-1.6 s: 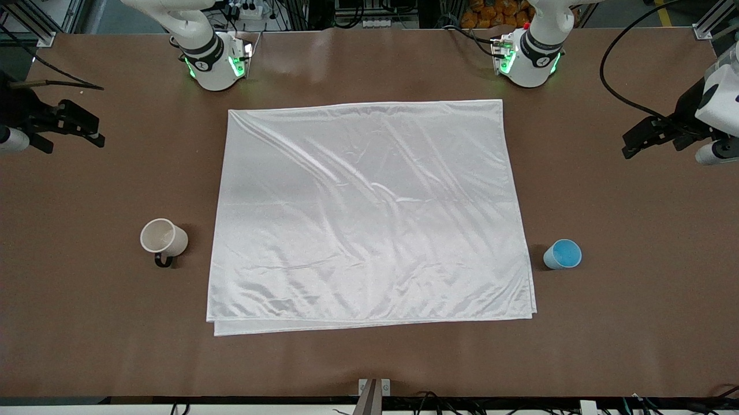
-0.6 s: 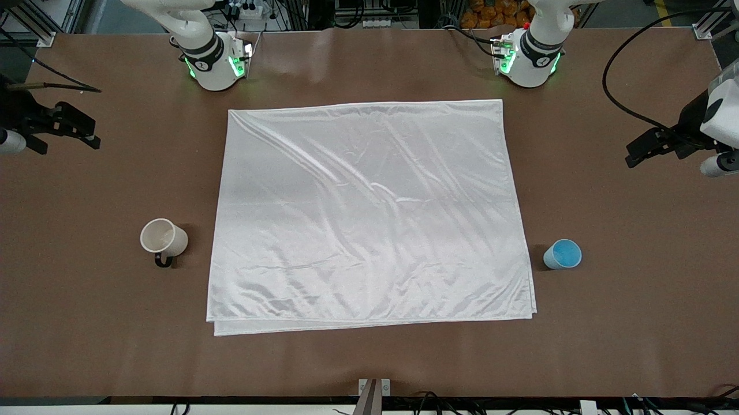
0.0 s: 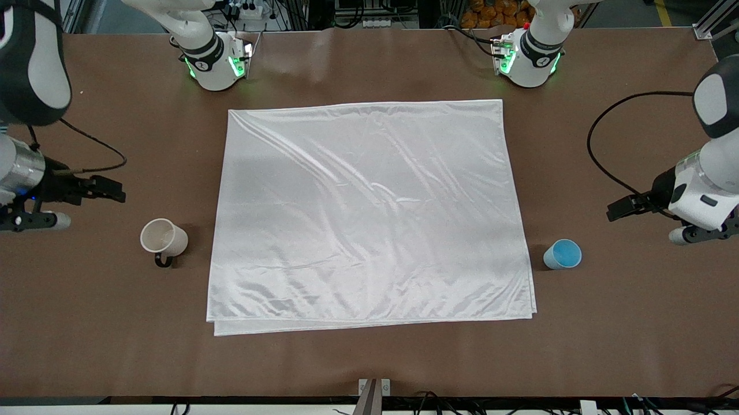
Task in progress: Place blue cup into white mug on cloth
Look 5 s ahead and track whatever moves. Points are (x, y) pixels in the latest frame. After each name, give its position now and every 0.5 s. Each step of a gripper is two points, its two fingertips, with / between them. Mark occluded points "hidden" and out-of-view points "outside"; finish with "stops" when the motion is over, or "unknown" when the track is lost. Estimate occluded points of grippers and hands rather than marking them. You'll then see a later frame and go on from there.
white mug with black handle: (164, 240) (164, 240) (164, 240) (164, 240) (164, 240) (167, 238) (173, 232) (209, 222) (266, 212) (301, 208) (329, 204)
blue cup: (562, 255) (562, 255) (562, 255) (562, 255) (562, 255) (571, 258) (592, 248) (606, 233) (611, 222) (580, 212) (567, 191)
robot's left gripper: (611, 218)/(650, 209) (580, 250)/(613, 242) (566, 249)/(596, 243) (564, 252)/(595, 246) (562, 253)/(582, 249) (581, 259)/(582, 259) (600, 251)/(602, 251) (637, 226)/(639, 226) (624, 224)/(626, 224) (593, 216)/(595, 216) (580, 195)/(582, 195)
robot's right gripper: (83, 201)/(123, 199) (107, 243)/(142, 242) (130, 257)/(163, 255) (144, 260)/(175, 258) (151, 257)/(173, 256) (161, 257)/(168, 256) (168, 251)/(175, 250) (206, 245)/(213, 244) (262, 233)/(269, 233) (297, 229)/(303, 229) (322, 224)/(329, 225)

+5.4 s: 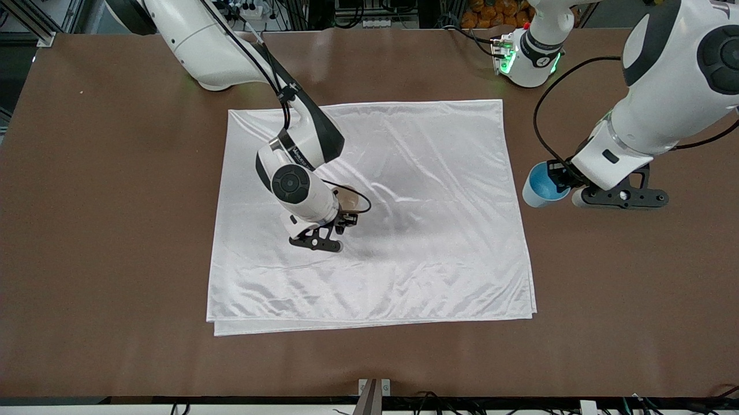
blue cup: (545, 184) (532, 179) (516, 175) (459, 176) (403, 176) (366, 182) (354, 194) (350, 201) stops
robot's left gripper: (559, 189)/(561, 189) (545, 183)/(547, 183) (528, 180)/(530, 180) (479, 174)/(480, 174) (415, 174)/(416, 174) (380, 178)/(381, 178) (368, 187)/(369, 187) (359, 193)/(360, 193) (358, 193)/(360, 192) (346, 196)/(366, 189) (392, 204)/(431, 193)
robot's right gripper: (337, 223)/(344, 224) (341, 225)/(353, 227) (323, 230)/(354, 236) (273, 255)/(303, 259) (233, 265)/(263, 267) (211, 261)/(240, 262) (198, 253)/(228, 253) (188, 233)/(220, 231) (168, 204)/(203, 201) (138, 175)/(178, 171) (107, 152)/(152, 147)

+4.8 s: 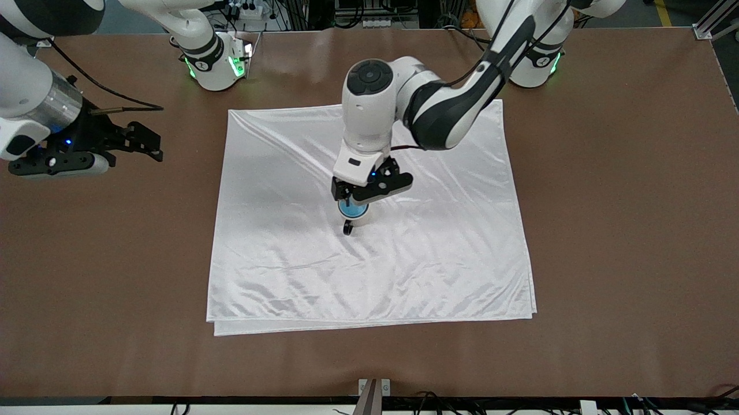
robot's left gripper: (348, 203)/(382, 191) (478, 206)/(524, 196) (575, 203)/(623, 189) (632, 199)/(675, 182) (641, 200)/(683, 182) (658, 198)/(703, 185) (652, 207)/(695, 194) (646, 211)/(688, 198) (657, 194)/(702, 182) (654, 183)/(702, 174) (652, 178)/(701, 171)
robot's right gripper: (117, 162)/(160, 157) (100, 146)/(146, 141) (91, 147)/(137, 142) (88, 147)/(134, 143) (89, 147)/(134, 143) (93, 152)/(139, 149) stops

